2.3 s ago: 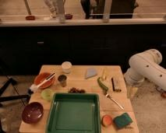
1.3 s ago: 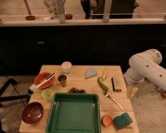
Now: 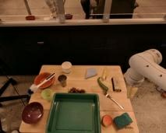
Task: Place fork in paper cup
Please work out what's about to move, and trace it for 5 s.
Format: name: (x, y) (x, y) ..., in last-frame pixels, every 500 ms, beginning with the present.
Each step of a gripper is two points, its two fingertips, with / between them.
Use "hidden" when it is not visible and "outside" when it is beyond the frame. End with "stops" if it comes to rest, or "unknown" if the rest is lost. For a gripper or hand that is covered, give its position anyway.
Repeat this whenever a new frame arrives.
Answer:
robot's right gripper: (128, 97)/(124, 78) (128, 97)/(124, 78) (127, 99)/(123, 80) (124, 102)/(121, 84) (121, 105)/(117, 87) (121, 105)/(117, 87) (118, 104)/(115, 87) (115, 106)/(113, 89) (114, 110)/(111, 93) (115, 112)/(112, 96) (114, 113)/(111, 97)

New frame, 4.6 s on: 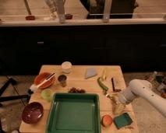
metal fork: (113, 100) (113, 100) (113, 100) (113, 101) (113, 104) (114, 103) (115, 102) (115, 97) (110, 88) (101, 82) (101, 82)
robot's right gripper: (115, 113)/(112, 96) (114, 113)/(111, 97) (113, 113)/(110, 96) (111, 109)/(110, 100) (111, 105)/(111, 103) (111, 105)/(111, 104) (114, 103)/(113, 102) (114, 97)/(114, 96) (109, 88)/(109, 87) (100, 82)/(100, 81) (99, 82)/(99, 81)

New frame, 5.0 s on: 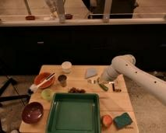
metal fork: (101, 82) (99, 78) (96, 72) (86, 68) (82, 65) (81, 65) (79, 64) (74, 62) (69, 62) (68, 63) (67, 63)
robot's right gripper: (99, 82)/(99, 81) (98, 78)/(98, 77) (94, 72)/(94, 71) (86, 68)/(86, 67) (81, 65)/(81, 64) (82, 65)/(82, 64) (77, 63)/(77, 62) (72, 62)/(72, 61) (69, 62)/(68, 61) (67, 63)/(67, 62) (66, 63)/(66, 62)

